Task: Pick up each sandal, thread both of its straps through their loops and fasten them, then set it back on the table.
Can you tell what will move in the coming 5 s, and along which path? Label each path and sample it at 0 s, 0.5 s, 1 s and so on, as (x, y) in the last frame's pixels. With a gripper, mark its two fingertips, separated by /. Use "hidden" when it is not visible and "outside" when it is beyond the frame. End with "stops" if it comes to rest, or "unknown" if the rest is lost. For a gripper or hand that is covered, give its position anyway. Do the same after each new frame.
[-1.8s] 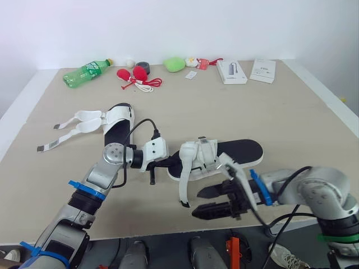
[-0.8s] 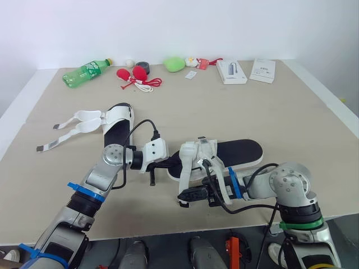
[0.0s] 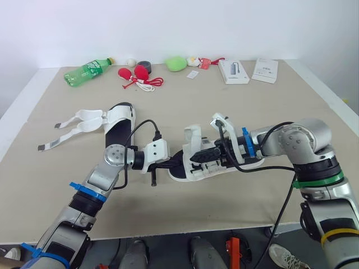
right gripper: (191, 157)/(190, 160) (190, 157)/(189, 160) (191, 159)/(190, 161) (192, 159)/(191, 161) (193, 161)/(192, 163) (192, 162)/(191, 164) (190, 161)/(189, 163) (191, 160)/(190, 163) (192, 163)/(190, 165) (191, 159)/(190, 161) (191, 150)/(190, 152)

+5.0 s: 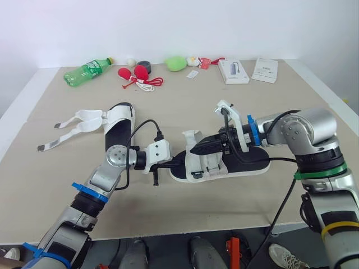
right gripper: (191, 150)/(190, 152) (191, 150)/(190, 152) (191, 150)/(190, 152) (189, 150)/(188, 152) (189, 154)/(188, 157) (190, 162)/(189, 165) (194, 169)/(192, 175) (200, 174)/(195, 186) (203, 178)/(197, 194) (197, 180)/(195, 185) (198, 180)/(197, 183)

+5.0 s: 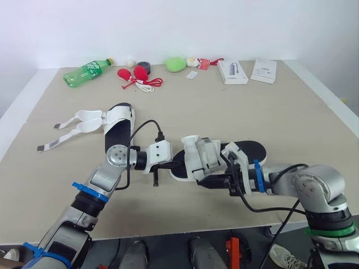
right gripper: (198, 180)/(197, 183) (200, 208)/(198, 211) (205, 210)/(203, 213) (209, 202)/(202, 192) (214, 194)/(200, 171) (206, 194)/(199, 181) (199, 193)/(197, 191) (197, 171)/(194, 172) (195, 148)/(191, 153) (190, 126)/(184, 140) (187, 133)/(185, 139)

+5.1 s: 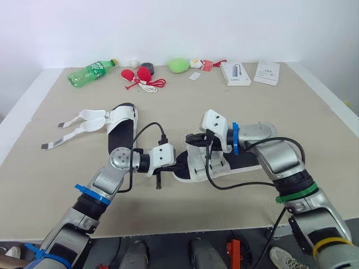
black and white sandal: (219, 160) (220, 160) (220, 161) (217, 159) (216, 158) (215, 155) (219, 145) (230, 141) (241, 136) (248, 133) (247, 133)
left gripper: (187, 166)/(186, 169) (188, 166)/(187, 169) (191, 159)/(190, 163) (187, 149)/(188, 171) (184, 142)/(188, 173) (179, 139)/(187, 168) (176, 133)/(186, 160) (179, 132)/(190, 158) (182, 132)/(193, 157) (175, 130)/(189, 152) (153, 127)/(174, 144)
right gripper: (187, 136)/(185, 140) (193, 138)/(189, 142) (224, 117)/(217, 130) (228, 128)/(222, 146) (215, 132)/(215, 150) (209, 136)/(211, 145) (218, 129)/(217, 134) (229, 124)/(227, 130) (241, 120)/(238, 125) (240, 118)/(236, 126) (220, 120)/(216, 136)

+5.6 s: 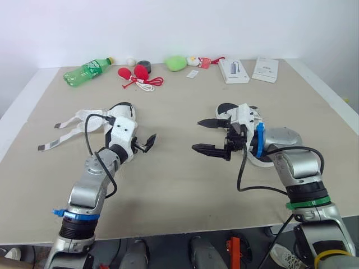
black and white sandal: (117, 131) (117, 131) (117, 131) (124, 132) (151, 153) (167, 165) (168, 163) stops
left gripper: (127, 123)/(156, 134) (114, 121)/(150, 131) (113, 115)/(148, 121) (136, 120)/(144, 126) (161, 154)/(165, 160) (172, 172)/(178, 183) (170, 167)/(179, 188) (165, 158)/(176, 187) (147, 132)/(155, 155) (148, 130)/(158, 139) (153, 137)/(163, 128)
right gripper: (197, 123)/(191, 147) (190, 117)/(185, 141) (194, 113)/(186, 135) (196, 115)/(189, 137) (200, 120)/(193, 142) (202, 123)/(194, 146) (202, 125)/(194, 148) (202, 128)/(194, 149) (204, 132)/(199, 148) (205, 143)/(202, 150) (202, 152)/(199, 156)

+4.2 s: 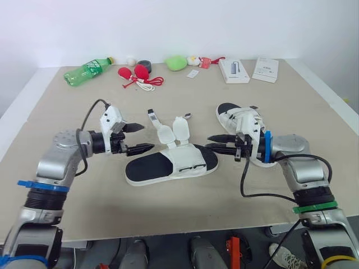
left gripper: (145, 127)/(155, 145) (150, 133)/(160, 135) (155, 136)/(164, 123) (157, 127)/(166, 114) (162, 120)/(169, 114) (174, 125)/(175, 121) (183, 137)/(183, 133) (181, 135)/(182, 132) (176, 142)/(181, 131) (157, 142)/(159, 126) (161, 160)/(164, 156)
right gripper: (207, 138)/(204, 146) (204, 147)/(201, 152) (201, 154)/(199, 157) (201, 154)/(199, 158) (203, 156)/(201, 159) (203, 157)/(201, 160) (202, 157)/(201, 160) (202, 157)/(200, 161) stops

